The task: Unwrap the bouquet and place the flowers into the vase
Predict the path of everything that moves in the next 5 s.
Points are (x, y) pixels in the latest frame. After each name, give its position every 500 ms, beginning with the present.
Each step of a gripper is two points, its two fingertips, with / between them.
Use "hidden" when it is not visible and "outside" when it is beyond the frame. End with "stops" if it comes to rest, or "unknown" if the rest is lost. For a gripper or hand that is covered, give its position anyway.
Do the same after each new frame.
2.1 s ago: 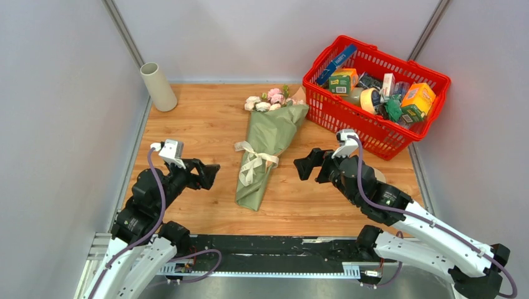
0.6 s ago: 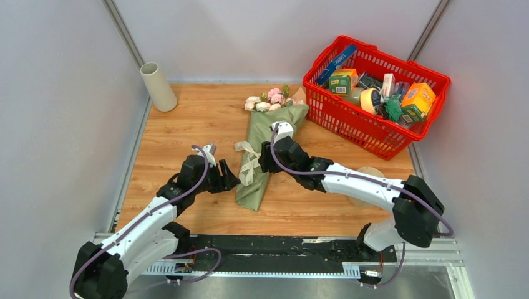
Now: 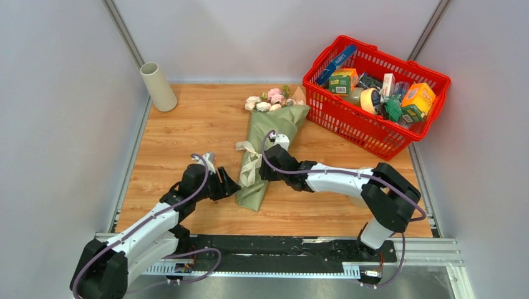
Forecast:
cream ribbon: (255, 160) (257, 162) (257, 162) (258, 163) (258, 163) (258, 161) (261, 159) (263, 158) (266, 154) (274, 146) (274, 149)
robot's left gripper: (231, 189)/(240, 187) (233, 190)/(241, 188) (238, 191)/(246, 189) (242, 192)/(248, 190) (247, 193)/(247, 193) (242, 190)/(242, 190) (236, 191)/(236, 191) (233, 192)/(233, 192) (230, 193)/(230, 193) stops
robot's right gripper: (261, 171)/(267, 170) (275, 154)/(282, 154) (284, 162)/(291, 160) (280, 164)/(287, 161) (277, 166)/(284, 164) (283, 159)/(283, 159) (290, 156)/(290, 156) (289, 137)/(289, 137) (303, 125)/(303, 125) (326, 98)/(326, 98) (341, 79)/(341, 79)

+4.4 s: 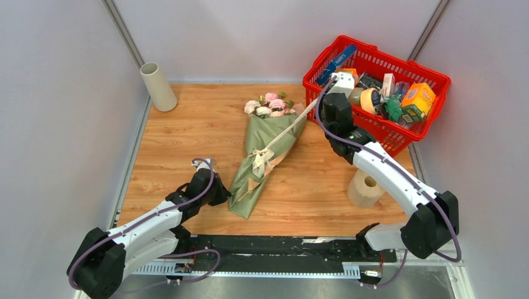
cream ribbon: (274, 146) (274, 149) (274, 151) (276, 156) (278, 164) (279, 166) (278, 168) stops
robot's left gripper: (230, 194)/(230, 194) (229, 195)/(229, 195) (235, 196)/(235, 196) (231, 172)/(240, 171) (231, 189)/(240, 188) (234, 194)/(243, 193) (241, 195)/(241, 195) stops
robot's right gripper: (324, 101)/(324, 101) (340, 81)/(340, 81) (308, 117)/(308, 117) (299, 139)/(305, 137) (274, 153)/(281, 149) (264, 162)/(272, 156) (262, 167)/(266, 165) (253, 166)/(258, 163) (253, 158)/(256, 155) (266, 174)/(274, 167) (271, 168)/(276, 164)

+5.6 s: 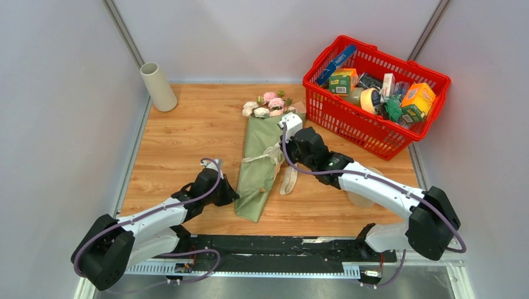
cream ribbon: (278, 163) (279, 163) (275, 170) (276, 173) (276, 173) (274, 163) (271, 147) (268, 130) (274, 111) (296, 91) (345, 92)
robot's left gripper: (238, 196)/(238, 196) (239, 197)/(239, 197) (240, 198)/(240, 198) (241, 198)/(241, 198) (242, 197)/(242, 197) (243, 197)/(243, 197) (246, 198)/(246, 198) (248, 198)/(248, 198) stops
robot's right gripper: (282, 147)/(282, 147) (296, 139)/(296, 139) (269, 144)/(282, 138) (251, 166)/(259, 157) (253, 174)/(259, 167) (255, 162)/(255, 162) (254, 126)/(254, 126) (260, 87)/(260, 87) (275, 40)/(275, 40) (313, 11)/(313, 11) outside

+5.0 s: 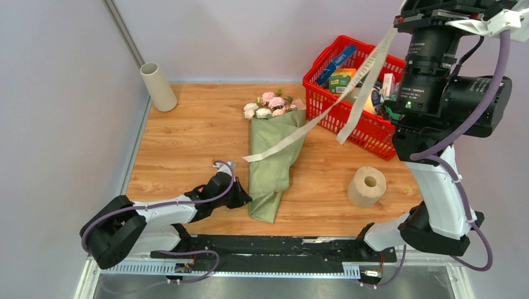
cream ribbon: (350, 93) (320, 151) (309, 178) (310, 182) (311, 182) (311, 182) (313, 182) (307, 160) (291, 155) (278, 158) (277, 162)
robot's left gripper: (251, 199)/(251, 199) (250, 198)/(250, 198) (250, 197)/(250, 197) (239, 193)/(252, 191) (233, 189)/(247, 186) (233, 189)/(247, 187) (233, 189)/(247, 187) (241, 169)/(255, 174) (262, 148)/(275, 164) (274, 149)/(283, 165) (283, 153)/(283, 153)
robot's right gripper: outside (318, 95)/(318, 95) (308, 154)/(319, 154) (301, 159)/(321, 153) (298, 170)/(317, 167) (302, 173)/(315, 171) (307, 172)/(307, 172) (311, 136)/(311, 136) (282, 129)/(282, 129) (271, 144)/(271, 144) (271, 147)/(271, 147)

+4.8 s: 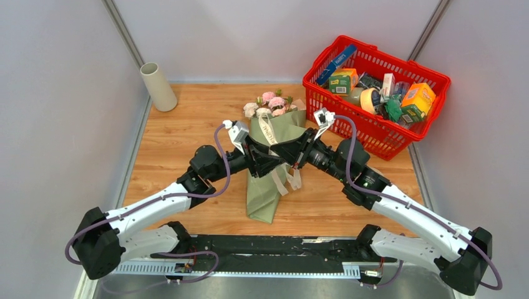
cream ribbon: (278, 160) (275, 165) (226, 143) (138, 129) (141, 155) (102, 151) (99, 159) (124, 177) (146, 193) stops
robot's left gripper: (281, 152)/(285, 158) (269, 145)/(269, 145) (196, 100)/(196, 100) (136, 87)/(136, 87) (119, 135)/(119, 135) (62, 125)/(62, 125) (128, 148)/(128, 148) (142, 177)/(142, 177) (132, 191)/(141, 177) (138, 187)/(148, 170) (179, 161)/(194, 152)
robot's right gripper: (271, 146)/(271, 146) (279, 148)/(284, 145) (297, 143)/(306, 139) (297, 146)/(315, 144) (306, 149)/(325, 146) (310, 151)/(330, 146) (312, 152)/(333, 146) (312, 153)/(334, 147) (309, 155)/(330, 149) (306, 158)/(328, 151) (297, 172)/(317, 167)

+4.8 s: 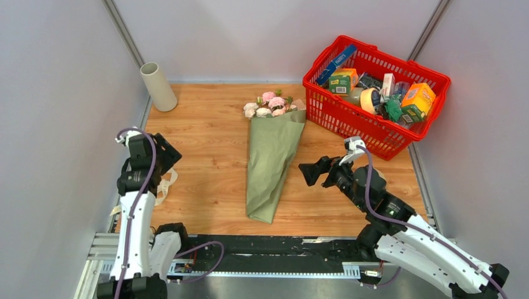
green-wrapped flower bouquet: (273, 149) (273, 149) (273, 149) (273, 149) (272, 150) (262, 153) (253, 156) (253, 156) (253, 156) (251, 155) (236, 145)
robot's left gripper: (163, 165)/(176, 153) (220, 166)/(236, 167) (262, 170)/(279, 182) (271, 173)/(284, 182) (269, 173)/(269, 173) (229, 173)/(229, 173) (197, 179)/(210, 173) (192, 174)/(202, 166) (197, 188)/(207, 180) (193, 183)/(202, 175) (190, 168)/(201, 162)
robot's right gripper: (300, 165)/(321, 160) (299, 180)/(317, 175) (303, 181)/(320, 177) (309, 179)/(325, 176) (308, 179)/(325, 176) (308, 179)/(324, 176) (302, 181)/(319, 179) (287, 178)/(304, 178) (276, 169)/(296, 169) (272, 165)/(290, 165) (255, 155)/(268, 154)

